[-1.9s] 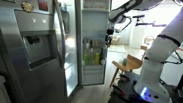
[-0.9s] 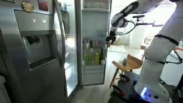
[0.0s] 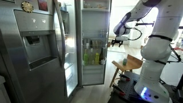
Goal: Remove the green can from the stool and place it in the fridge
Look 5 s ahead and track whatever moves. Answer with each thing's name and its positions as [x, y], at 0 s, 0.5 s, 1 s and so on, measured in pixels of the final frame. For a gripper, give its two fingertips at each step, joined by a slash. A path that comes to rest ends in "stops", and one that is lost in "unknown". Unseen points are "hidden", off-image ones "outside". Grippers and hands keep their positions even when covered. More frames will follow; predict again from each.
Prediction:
gripper: [119, 47]/[113, 47] [123, 48]/[117, 48] [126, 50]/[120, 49] [129, 51]/[124, 51] [131, 52]/[126, 52] [131, 53]/[126, 53] [130, 56]/[124, 55] [129, 57]/[124, 56] [128, 58]/[123, 57] [129, 59]/[123, 59] [128, 60]/[123, 60]

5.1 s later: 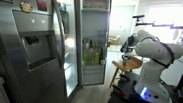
green can: [125, 62] [125, 62] [123, 58] [120, 55] [119, 54] [119, 53] [117, 51] [112, 47] [107, 43] [106, 36] [104, 30]
gripper: [128, 60]/[124, 60] [128, 60]/[124, 60] [126, 59]/[122, 58] [122, 54]/[119, 54] [121, 53]/[118, 53] [121, 52]/[118, 52] [119, 50]/[116, 50] [114, 45]/[111, 46] [109, 41]/[106, 41] [108, 35]/[104, 35] [107, 27]/[103, 27]

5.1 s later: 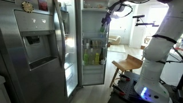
green can: [103, 28] [99, 26] [98, 27] [97, 28] [97, 29] [96, 32] stops
gripper: [106, 26]/[102, 26] [101, 24]/[98, 24] [100, 24]/[97, 25] [100, 25]/[97, 26] [99, 27]/[96, 28] [98, 30]/[95, 31] [98, 30]/[95, 31] [99, 31]/[96, 32] [99, 30]/[96, 31] [99, 28]/[96, 29] [100, 28]/[96, 29]

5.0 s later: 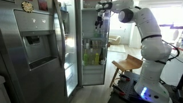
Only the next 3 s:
gripper: [100, 28]/[96, 29] [100, 27]/[97, 28] [101, 28]/[99, 28] [102, 27]/[100, 27] [104, 24]/[102, 24] stops

